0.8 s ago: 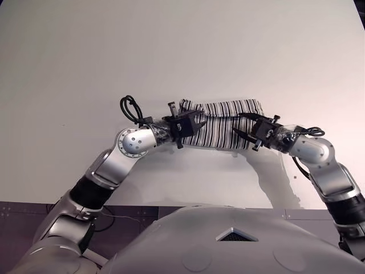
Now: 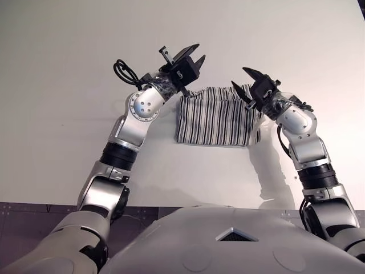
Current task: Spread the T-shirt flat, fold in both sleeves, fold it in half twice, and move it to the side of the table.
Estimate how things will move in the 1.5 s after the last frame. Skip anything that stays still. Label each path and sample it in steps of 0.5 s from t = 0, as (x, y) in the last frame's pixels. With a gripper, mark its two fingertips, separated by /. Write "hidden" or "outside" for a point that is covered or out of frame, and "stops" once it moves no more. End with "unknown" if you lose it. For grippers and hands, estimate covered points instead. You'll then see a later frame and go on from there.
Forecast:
striped T-shirt: (220, 117) (267, 106) (347, 94) (358, 102)
left gripper: (200, 44)/(205, 55) (176, 41)/(184, 51) (162, 39)/(171, 46) (141, 41)/(153, 43)
right gripper: (231, 81)/(242, 68) (257, 108)/(262, 101) (330, 73)/(339, 73) (326, 62)/(344, 63)

